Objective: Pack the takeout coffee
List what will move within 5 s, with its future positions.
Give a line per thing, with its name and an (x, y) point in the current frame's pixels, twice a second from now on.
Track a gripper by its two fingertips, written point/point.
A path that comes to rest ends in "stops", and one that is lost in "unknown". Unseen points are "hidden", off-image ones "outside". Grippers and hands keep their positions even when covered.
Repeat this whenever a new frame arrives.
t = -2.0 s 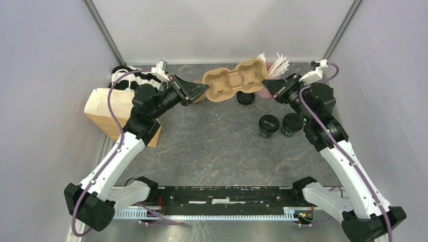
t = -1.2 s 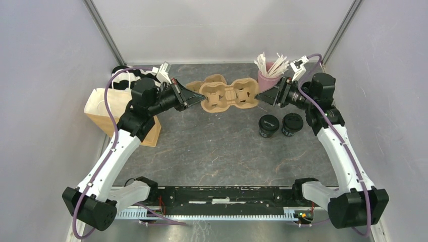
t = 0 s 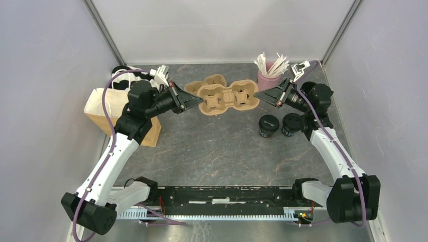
cardboard cup carrier: (229, 97) (235, 104) (233, 122) (233, 125) (242, 119) (267, 108) (291, 103) (292, 98) (269, 95) (246, 97) (231, 103)
brown paper bag: (122, 117) (122, 117) (122, 117) (129, 118) (162, 123) (201, 121) (214, 119) (215, 118) (214, 117) (213, 118) (214, 121)
robot's left gripper: (202, 99)/(202, 99) (168, 91)/(184, 82) (135, 100)/(154, 95) (146, 105)/(146, 105) (182, 109)/(182, 109) (241, 110)/(241, 110) (247, 103)/(266, 98) (167, 84)/(187, 77) (185, 103)/(191, 101) (188, 114)/(189, 113) (197, 118)/(199, 117)
robot's right gripper: (255, 94)/(255, 94) (261, 99)/(261, 99) (259, 114)/(259, 114) (256, 117)/(256, 117) (265, 112)/(265, 112) (283, 107)/(283, 107) (312, 105)/(312, 105) (308, 103)/(308, 103) (302, 90)/(302, 90) (269, 93)/(269, 93) (254, 98)/(254, 98)

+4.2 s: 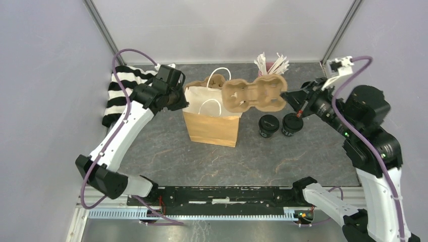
cardboard cup carrier: (254, 94) (239, 100) (224, 106) (208, 111) (209, 113) (209, 121) (210, 124) hidden hidden hidden hidden
brown paper bag: (213, 116) (213, 119) (214, 123) stops
robot's left gripper: (185, 105)/(187, 105) (192, 117)/(193, 116) (194, 120)/(197, 118) (190, 122)/(193, 120) (184, 122)/(191, 120) (185, 124)/(190, 123) (185, 123)/(189, 123) (183, 123)/(189, 122) (179, 119)/(190, 117) stops
robot's right gripper: (282, 91)/(282, 91) (265, 93)/(265, 93) (243, 104)/(243, 104) (221, 104)/(221, 104) (225, 103)/(225, 103) (217, 111)/(217, 111) (214, 116)/(214, 116) (215, 105)/(232, 102) (268, 104)/(291, 99) (260, 127)/(279, 121) (260, 125)/(279, 121)

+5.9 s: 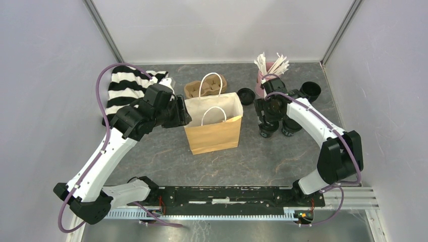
brown paper bag: (213, 123) (213, 123) (213, 123) (211, 122) (204, 122) (201, 128) (201, 127) (202, 126) (203, 126) (204, 123) (205, 122)
black lidded coffee cup: (268, 126) (270, 120) (253, 89) (226, 99) (213, 116) hidden hidden hidden hidden hidden hidden
robot's left gripper: (179, 120)/(190, 118) (176, 119)/(190, 117) (179, 116)/(190, 114) (183, 107)/(183, 107) (177, 106)/(177, 106) (176, 113)/(176, 113) (173, 116)/(173, 116) (174, 118)/(174, 118) (175, 119)/(175, 119) (176, 120)/(179, 120) (180, 119)/(180, 119)
robot's right gripper: (261, 123)/(277, 120) (263, 122)/(279, 118) (258, 93)/(271, 80) (224, 105)/(233, 90) (214, 122)/(221, 103) (203, 135)/(207, 116) (205, 134)/(207, 116) (213, 130)/(214, 113) (217, 132)/(216, 114) (218, 127)/(218, 110) (217, 128)/(217, 111)

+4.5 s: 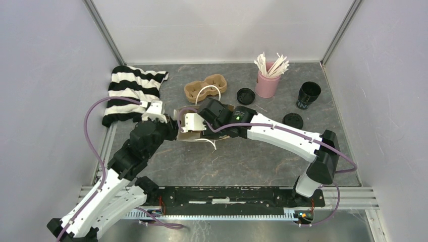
robot's left gripper: (176, 120)/(180, 121) (180, 119)/(180, 119) (176, 126)/(176, 126) (178, 128)/(178, 128) (180, 130)/(180, 130) stops
robot's right gripper: (218, 127)/(218, 110) (217, 128)/(217, 111) (216, 129)/(216, 112) (211, 129)/(207, 112) (213, 129)/(211, 113) (210, 127)/(209, 111) (204, 132)/(204, 116) (206, 126)/(206, 110) (213, 124)/(213, 108) (214, 127)/(213, 112) (211, 126)/(210, 110)

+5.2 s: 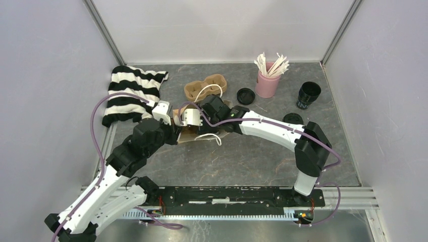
robot's left gripper: (182, 128)/(182, 128) (185, 125)/(185, 125) (181, 124)/(181, 124) (179, 124)/(179, 124) (179, 125)/(179, 125) (180, 126)/(180, 126) (180, 127)/(181, 127) (172, 121)/(185, 119) (151, 109)/(159, 105) (174, 117)/(178, 115) (182, 139)/(183, 138)
robot's right gripper: (209, 127)/(209, 111) (213, 136)/(216, 120) (215, 139)/(218, 125) (211, 138)/(216, 122) (207, 135)/(215, 116) (202, 128)/(213, 110) (214, 98)/(235, 84) (248, 138)/(266, 129) (233, 151)/(248, 150) (228, 155)/(240, 159) (224, 147)/(236, 149)

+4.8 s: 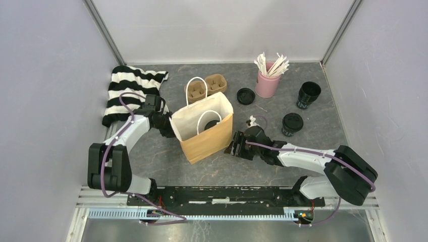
black lidded coffee cup: (212, 129) (208, 130) (198, 132) stops
black lidded coffee cup: (292, 124) (292, 124) (292, 124) hidden (292, 124) (292, 124) (292, 124) (292, 125) (292, 125) (285, 119) (261, 99)
robot's left gripper: (181, 135)/(183, 134) (186, 150)/(188, 149) (199, 156)/(201, 155) (195, 158)/(198, 155) (176, 139)/(185, 135) (167, 120)/(182, 123) (158, 117)/(174, 120) (155, 112)/(172, 115) (152, 103)/(171, 105) (159, 88)/(178, 85) (176, 106)/(188, 104)
robot's right gripper: (225, 151)/(236, 154) (223, 139)/(235, 141) (212, 129)/(224, 129) (223, 121)/(236, 118) (259, 102)/(278, 97) (283, 108)/(303, 109) (285, 118)/(305, 118) (286, 122)/(304, 122) (286, 121)/(302, 121) (283, 117)/(299, 117) (260, 96)/(274, 88)

